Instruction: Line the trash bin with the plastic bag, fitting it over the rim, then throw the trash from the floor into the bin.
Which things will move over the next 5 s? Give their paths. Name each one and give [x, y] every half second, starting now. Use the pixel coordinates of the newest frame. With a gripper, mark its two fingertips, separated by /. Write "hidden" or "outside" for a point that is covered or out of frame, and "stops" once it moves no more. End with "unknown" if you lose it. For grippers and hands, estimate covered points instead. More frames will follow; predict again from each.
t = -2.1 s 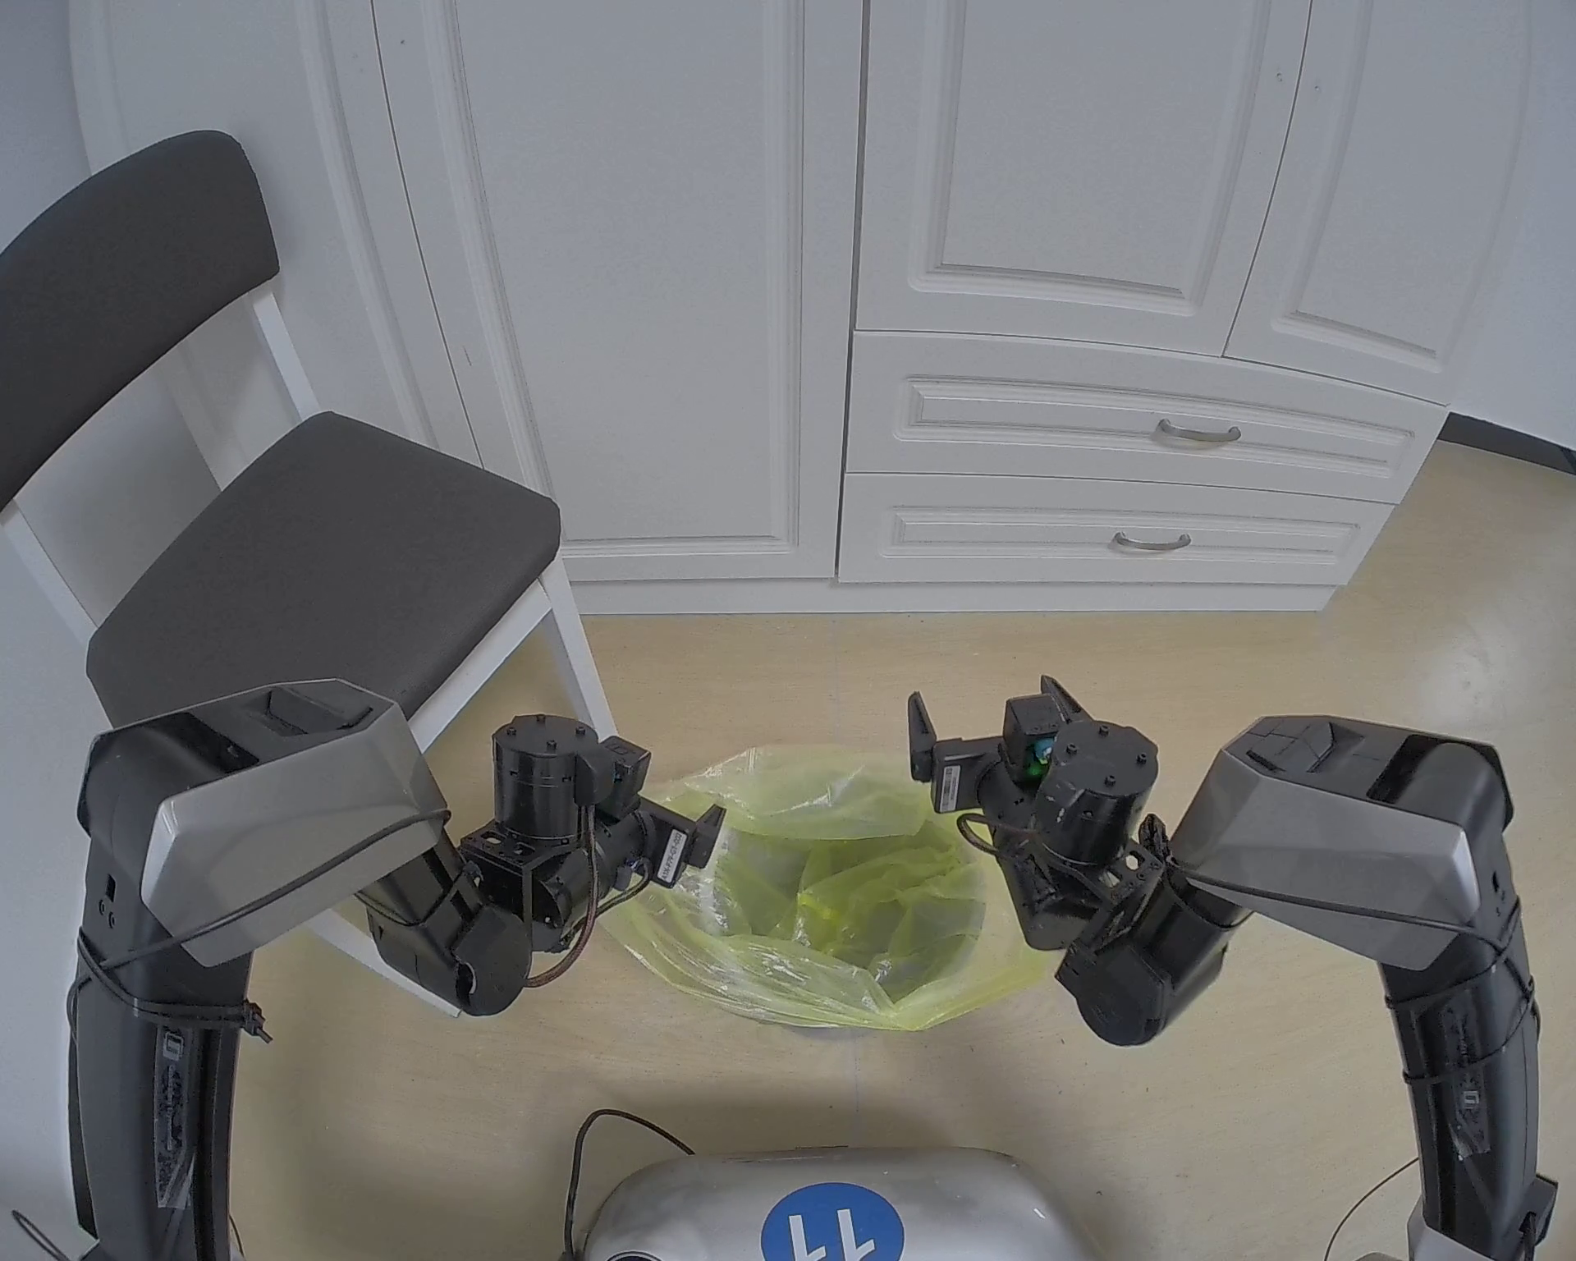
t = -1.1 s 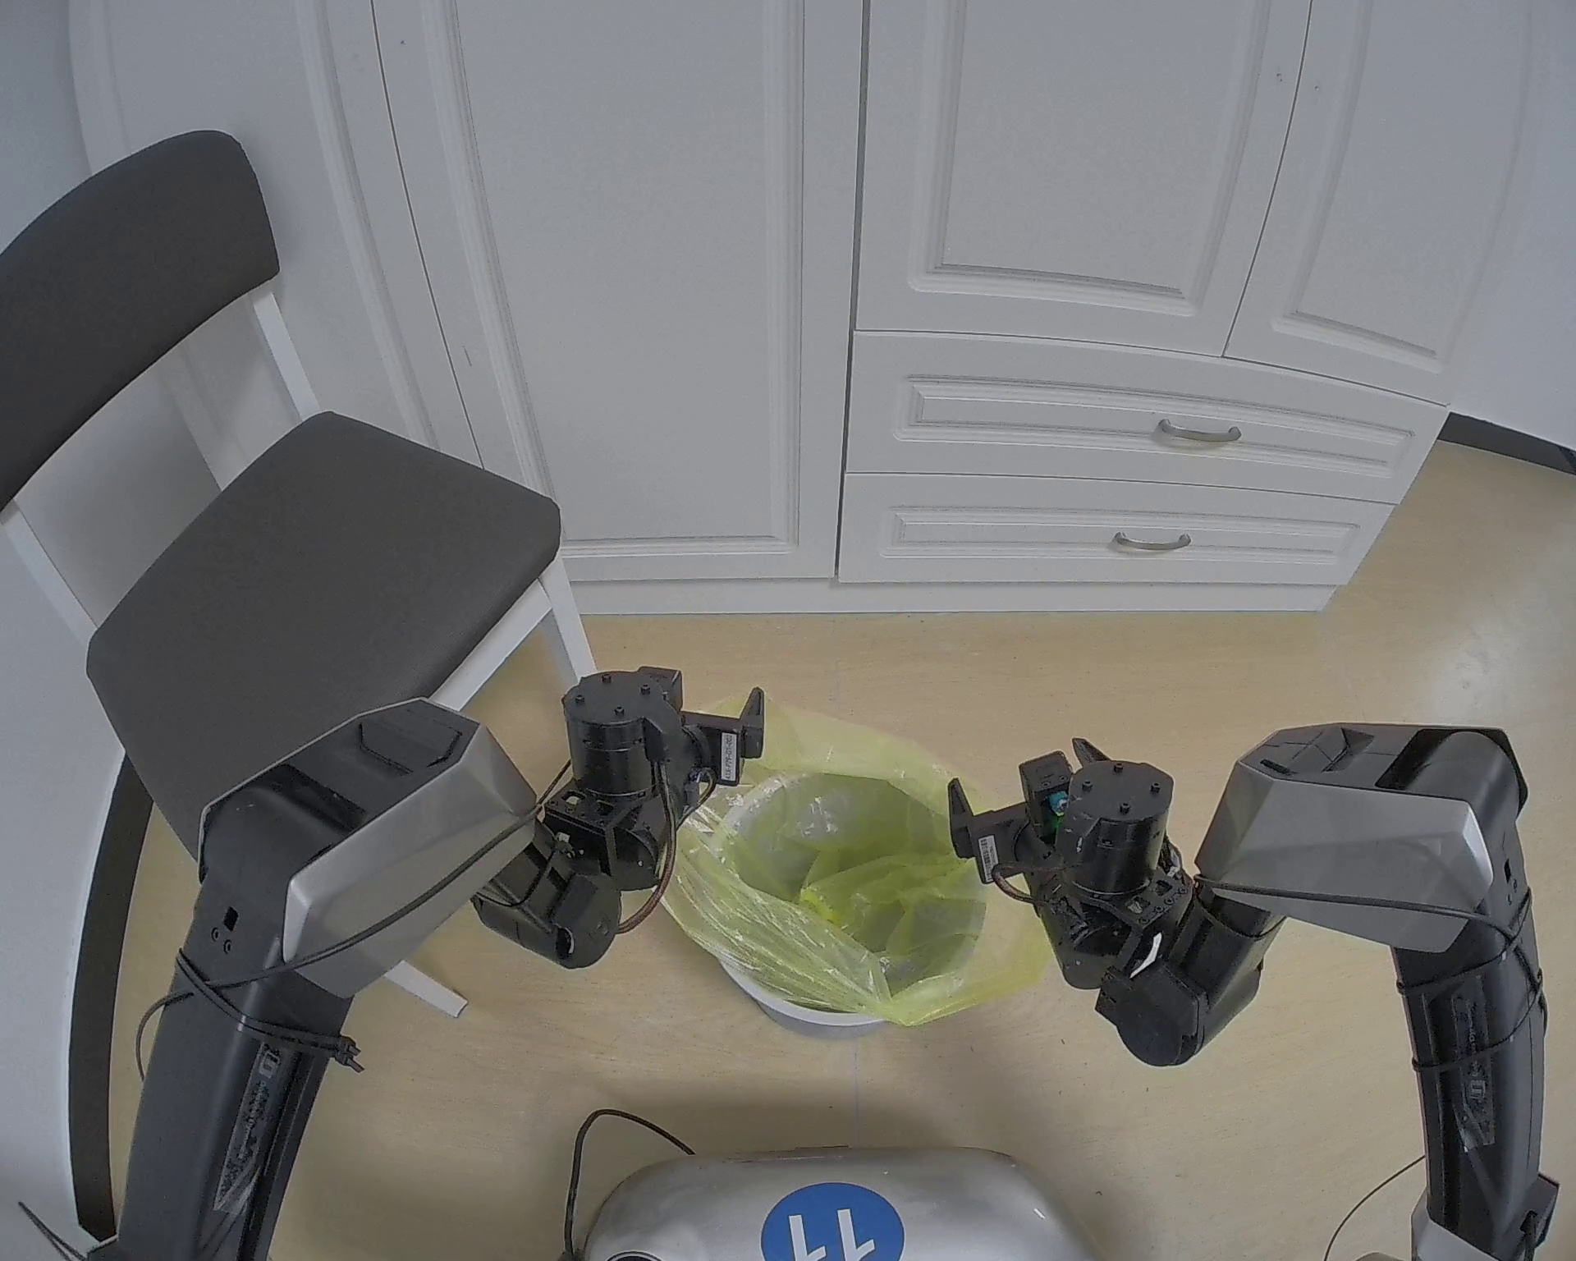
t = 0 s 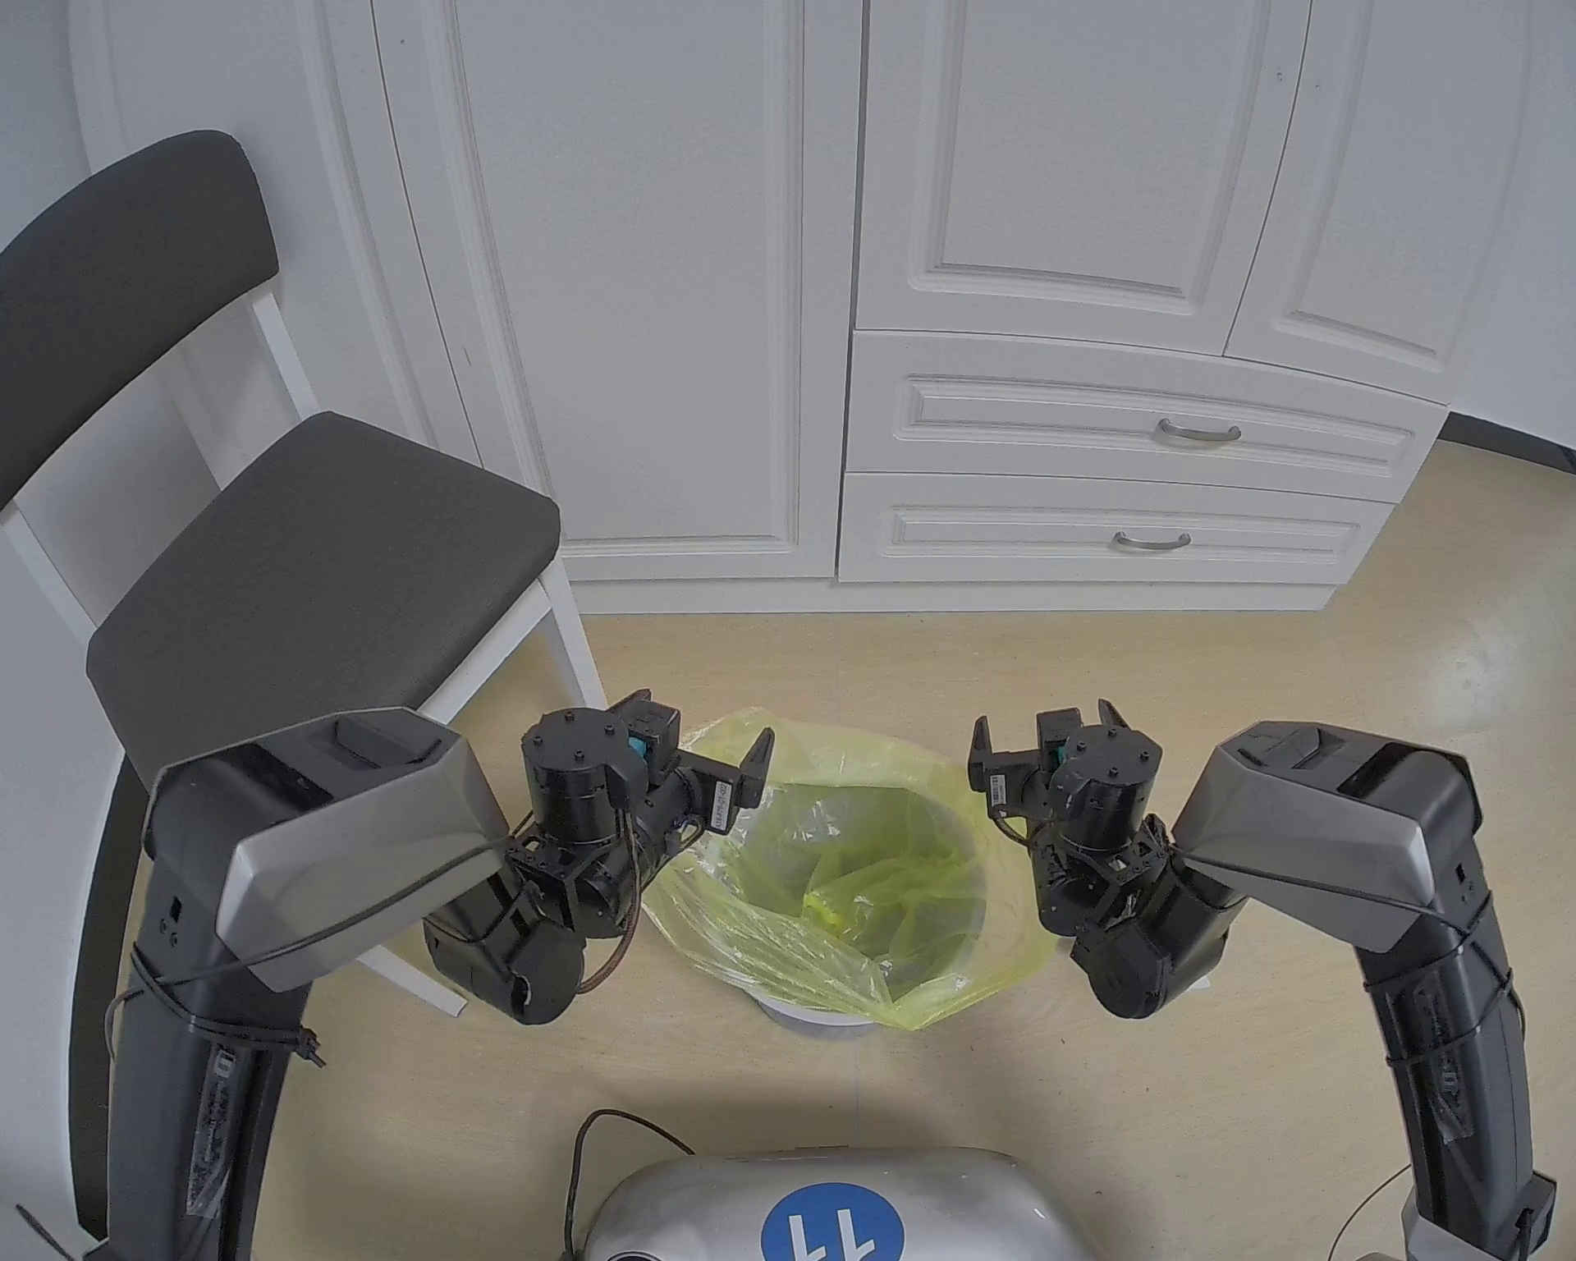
yellow plastic bag: [842, 872] [844, 872] [845, 868] [848, 854] [850, 846] [849, 853] [846, 861] [842, 861] [835, 864] [816, 874] [809, 893]
white round trash bin: [842, 899] [842, 899] [842, 899] [842, 899] [842, 899] [841, 899] [841, 899] [841, 898] [840, 896] [804, 900] [791, 913]
robot's left gripper: [649, 698]/[766, 734] [604, 740]/[717, 783] [566, 737]/[674, 765] [581, 718]/[687, 725] [589, 716]/[693, 715] [584, 734]/[685, 733] [564, 758]/[665, 765] [555, 727]/[661, 734] [571, 703]/[684, 711] [588, 702]/[706, 715] [615, 761]/[731, 797]
robot's right gripper: [986, 724]/[1098, 709] [975, 822]/[1089, 794] [978, 812]/[1085, 798] [986, 759]/[1089, 765] [978, 749]/[1075, 766] [976, 782]/[1069, 798] [978, 792]/[1071, 807] [1001, 796]/[1102, 796] [979, 952]/[1080, 910] [867, 980]/[975, 946] [852, 1034]/[960, 990]

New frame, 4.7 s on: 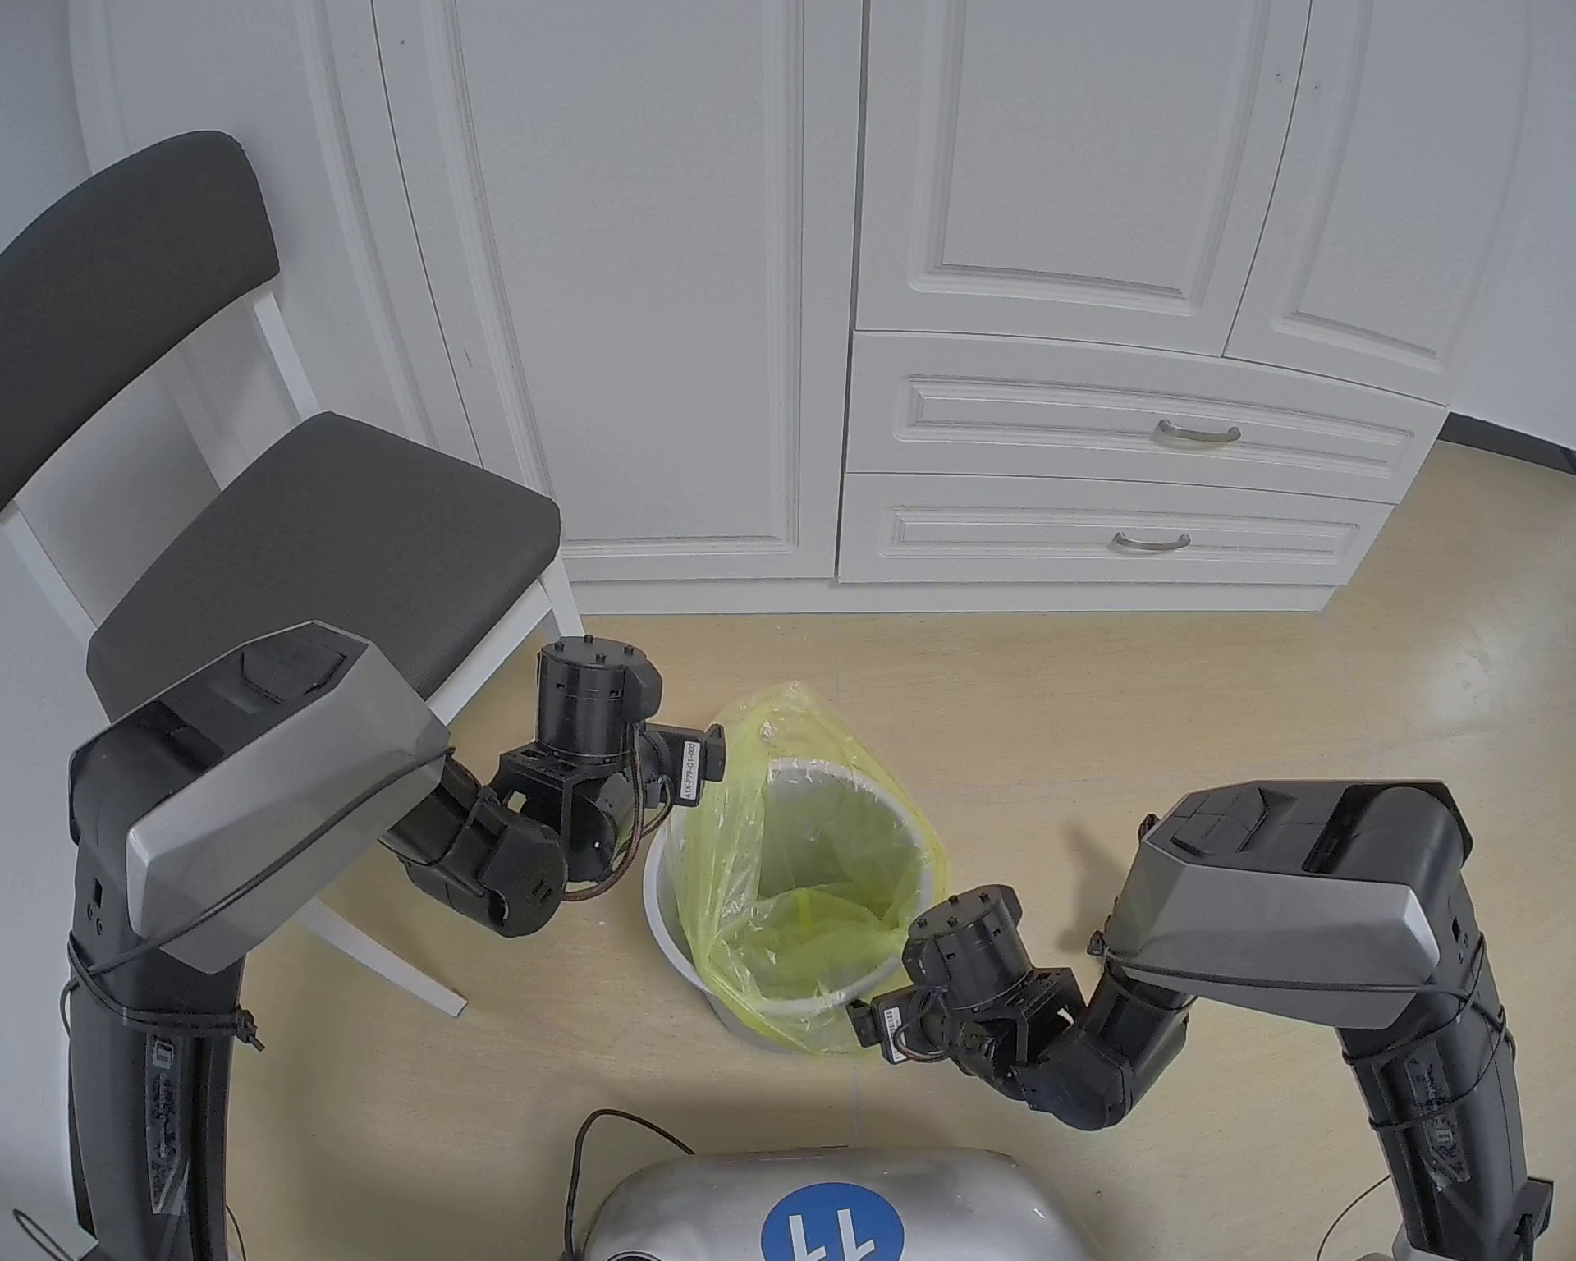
yellow plastic bag: [808, 877] [810, 904] [815, 904] [815, 901] [813, 896] [787, 900] [761, 903] [754, 912] stops
robot's left gripper: [596, 714]/[713, 730] [627, 770]/[743, 814] [648, 813]/[756, 883] [637, 819]/[740, 886] [610, 790]/[708, 858] [499, 771]/[593, 839] [445, 762]/[539, 833] [451, 827]/[526, 916] [506, 821]/[589, 896] [504, 837]/[585, 914] [502, 838]/[582, 917]
robot's right gripper: [856, 1002]/[964, 966] [849, 1047]/[957, 1000] [865, 1061]/[973, 1001] [890, 1028]/[997, 970] [912, 992]/[1020, 938] [928, 980]/[1034, 925] [934, 973]/[1041, 918] [941, 974]/[1047, 918] [874, 921]/[987, 887] [771, 929]/[885, 891] [754, 960]/[853, 906]

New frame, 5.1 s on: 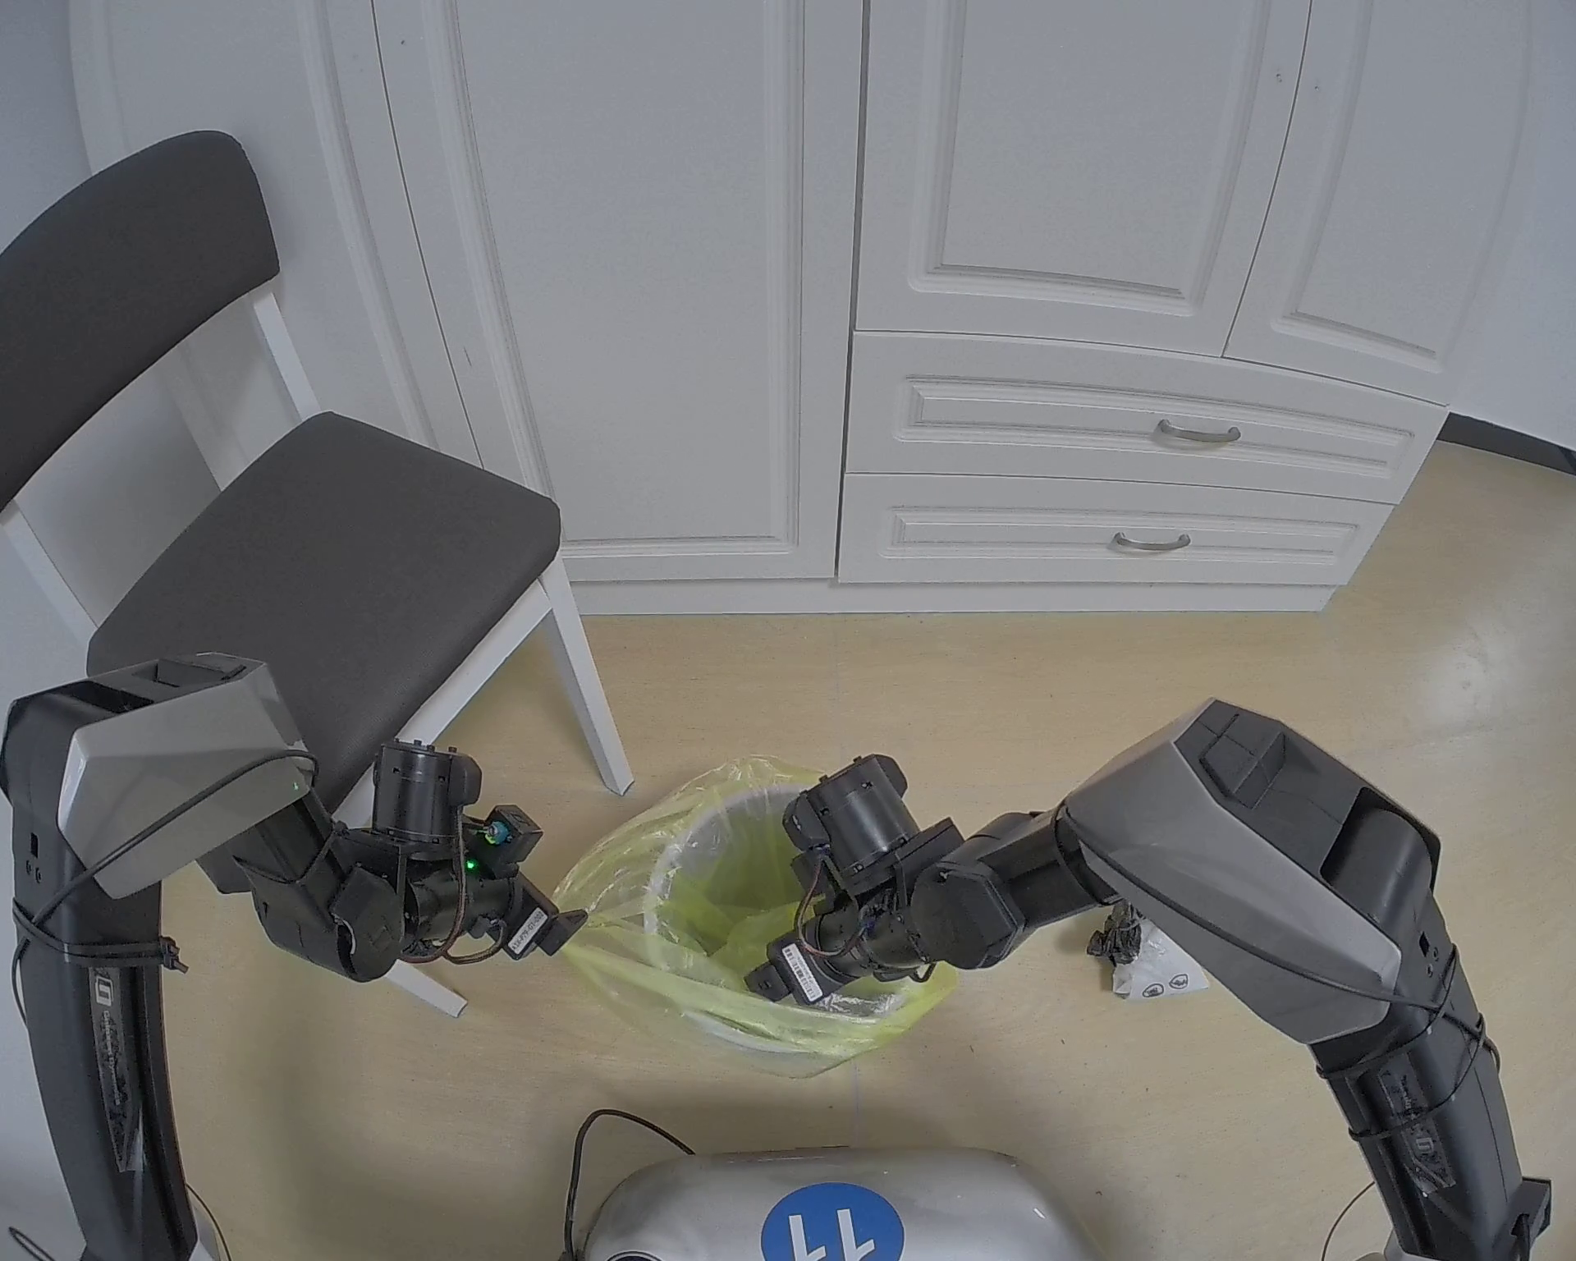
yellow plastic bag: [763, 919] [766, 924] [768, 924] [765, 919] [767, 919] [773, 924] [778, 928] [756, 933] [746, 963] [773, 978] [772, 978]
white round trash bin: [791, 921] [791, 921] [791, 921] [791, 921] [791, 921] [791, 921] [791, 921] [761, 933] [749, 958] [773, 975] [772, 975]
robot's left gripper: [502, 836]/[582, 915] [502, 832]/[583, 910] [532, 805]/[617, 883] [546, 796]/[636, 855] [524, 816]/[618, 840] [549, 836]/[642, 843] [537, 810]/[631, 815] [520, 794]/[613, 808] [511, 823]/[585, 880] [557, 878]/[639, 944] [576, 912]/[665, 975]
robot's right gripper: [756, 981]/[852, 925] [788, 1024]/[868, 955] [816, 978]/[914, 915] [829, 873]/[946, 848] [912, 886]/[1018, 882] [941, 874]/[1041, 878] [950, 860]/[1050, 865] [914, 941]/[1015, 935] [885, 1029]/[986, 1002] [902, 1064]/[1000, 1020] [914, 1040]/[1013, 997]

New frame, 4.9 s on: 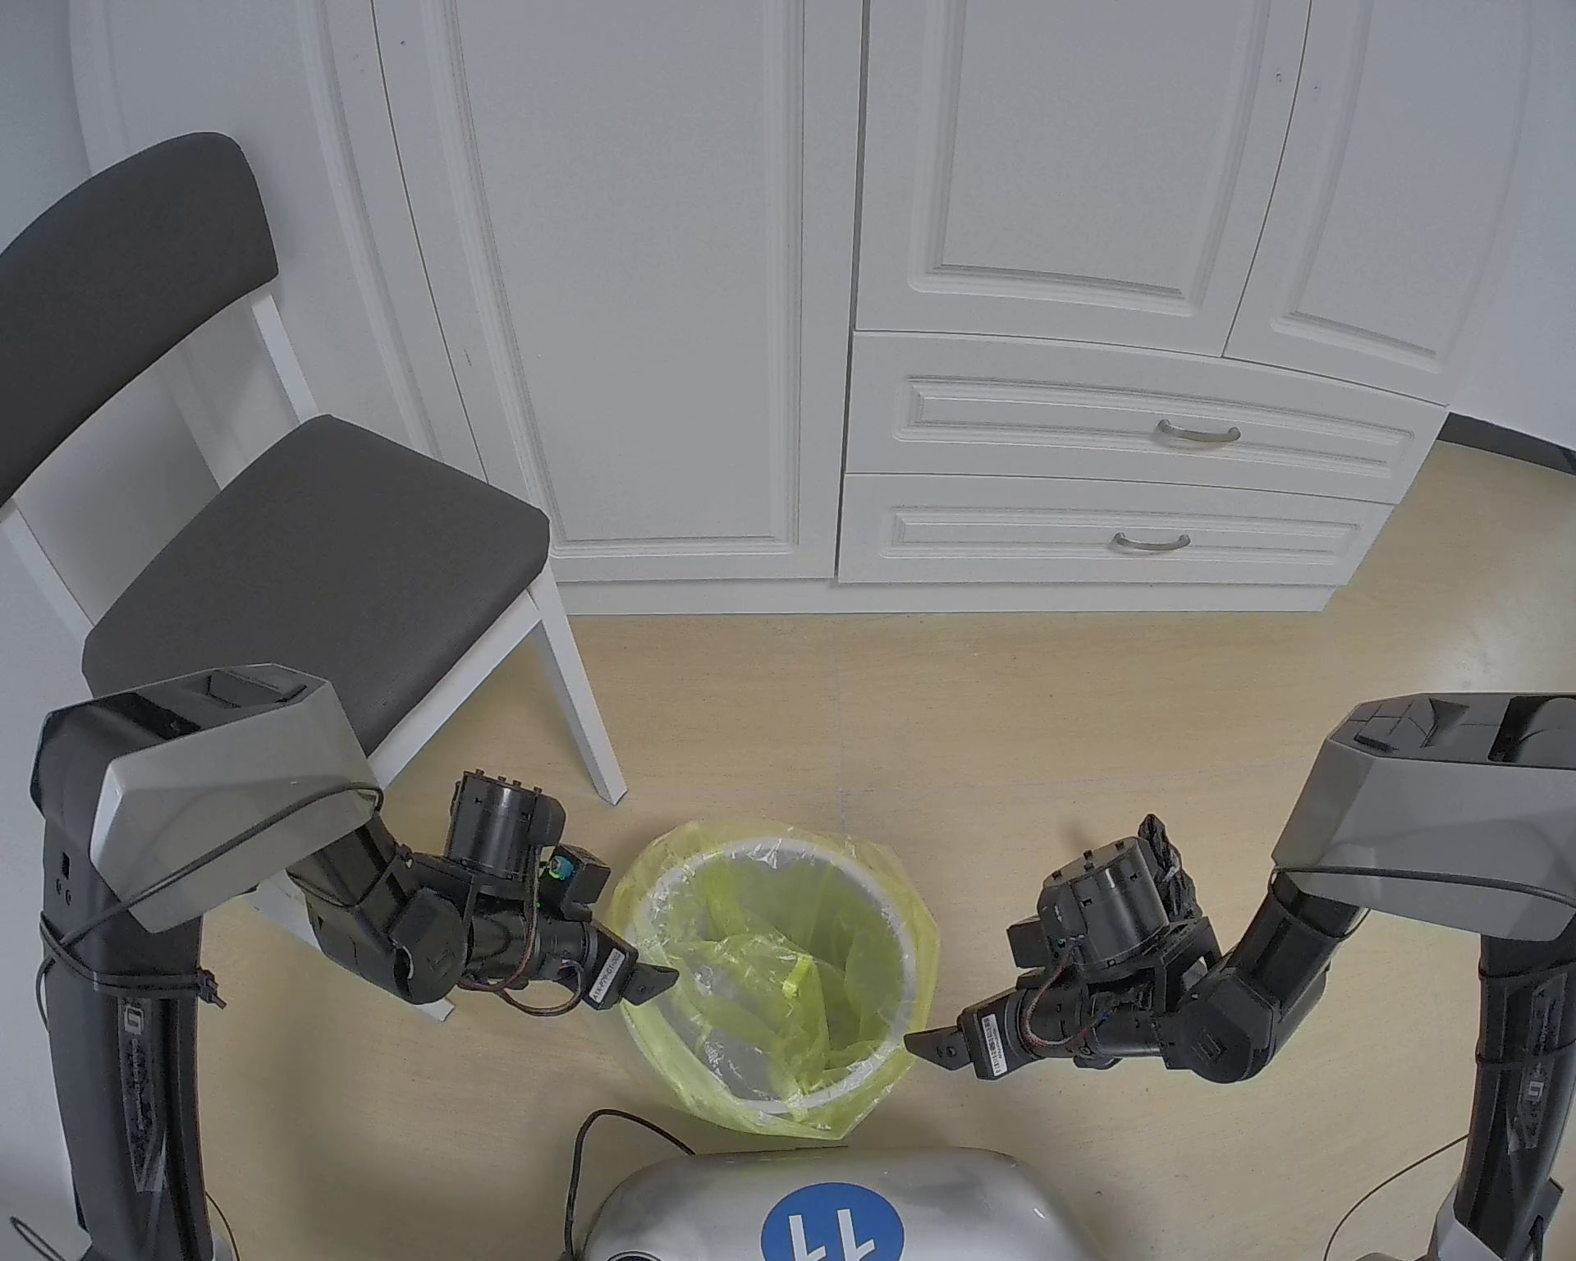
yellow plastic bag: [773, 978] [767, 980] [766, 980] [766, 980] [766, 980] [766, 980] [766, 979] [772, 967] [790, 948] [800, 931] [793, 925]
white round trash bin: [773, 975] [769, 973] [768, 973] [768, 973] [768, 973] [768, 973] [768, 973] [773, 967] [790, 952] [803, 930] [798, 916]
robot's left gripper: [585, 911]/[673, 974] [542, 922]/[618, 994] [514, 943]/[579, 1017] [523, 930]/[586, 1007] [550, 936]/[621, 999] [550, 953]/[620, 1014] [541, 964]/[612, 1027] [546, 936]/[627, 991] [542, 872]/[633, 924] [574, 838]/[673, 860] [567, 817]/[662, 827]
robot's right gripper: [913, 1043]/[1012, 999] [927, 1033]/[1024, 987] [932, 1029]/[1029, 983] [934, 1027]/[1031, 982] [931, 1037]/[1027, 992] [931, 1043]/[1027, 997] [932, 1041]/[1028, 997] [934, 1032]/[1030, 989] [944, 1011]/[1041, 970] [954, 981]/[1051, 945] [964, 929]/[1059, 904]

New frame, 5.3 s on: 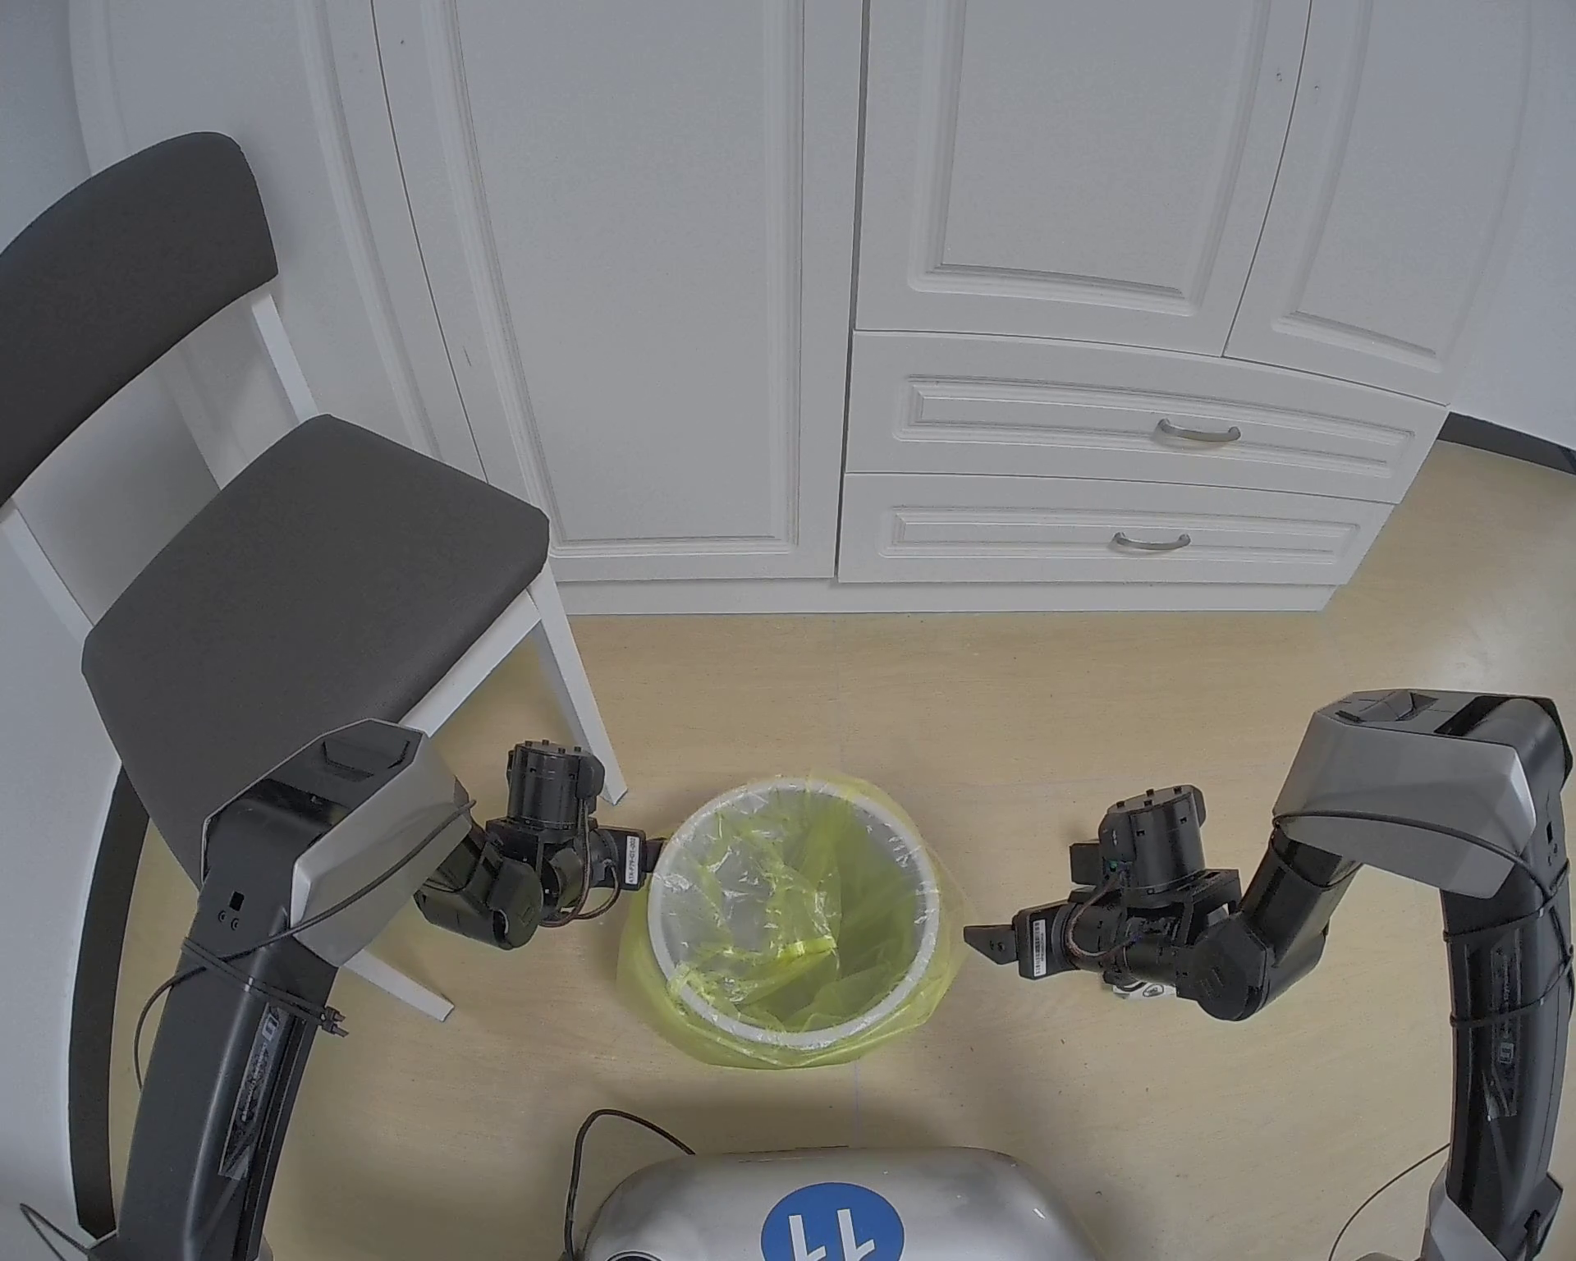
yellow plastic bag: [791, 924] [791, 925] [792, 926] [793, 926] [800, 931] [800, 928] [805, 926] [818, 919] [845, 936] [827, 896] [820, 911]
white round trash bin: [795, 914] [795, 914] [795, 914] [795, 914] [795, 914] [795, 914] [800, 912] [813, 906] [859, 926] [835, 882] [825, 894]
robot's left gripper: [566, 832]/[660, 843] [556, 832]/[649, 843] [533, 845]/[624, 877] [563, 872]/[644, 921] [572, 866]/[641, 920] [576, 842]/[636, 899] [575, 862]/[647, 911] [614, 824]/[698, 865] [666, 817]/[756, 845] [638, 808]/[726, 832] [578, 789]/[667, 815]
robot's right gripper: [970, 936]/[1063, 913] [966, 941]/[1057, 924] [968, 955]/[1058, 946] [970, 937]/[1061, 930] [991, 928]/[1080, 927] [991, 922]/[1080, 923] [985, 911]/[1074, 917] [989, 901]/[1078, 908] [995, 855]/[1084, 870] [986, 858]/[1074, 874] [988, 855]/[1072, 881]

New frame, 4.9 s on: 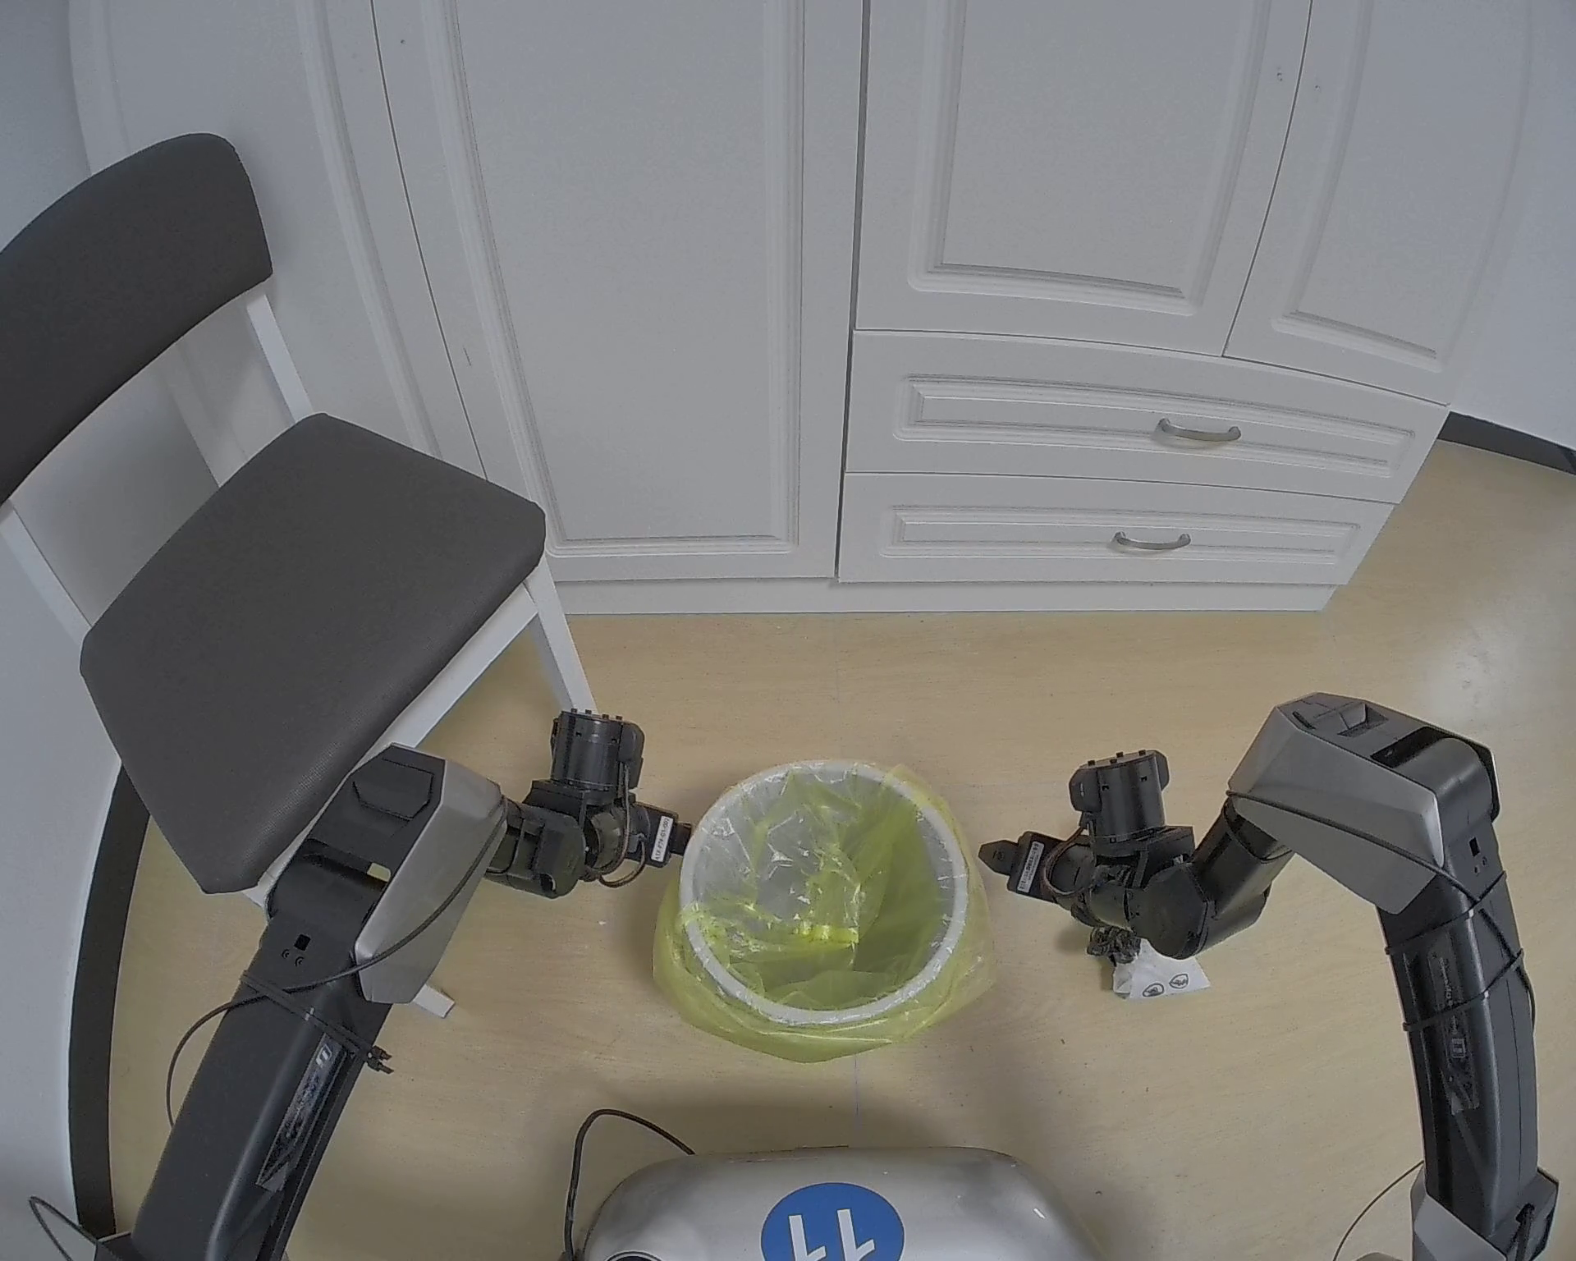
robot's left gripper: [597, 801]/[685, 826] [576, 811]/[652, 849] [575, 806]/[632, 860] [597, 838]/[665, 887] [596, 832]/[667, 883] [596, 845]/[658, 909] [615, 850]/[677, 910] [617, 861]/[680, 923] [615, 878]/[673, 947] [633, 873]/[698, 929] [629, 872]/[698, 927]

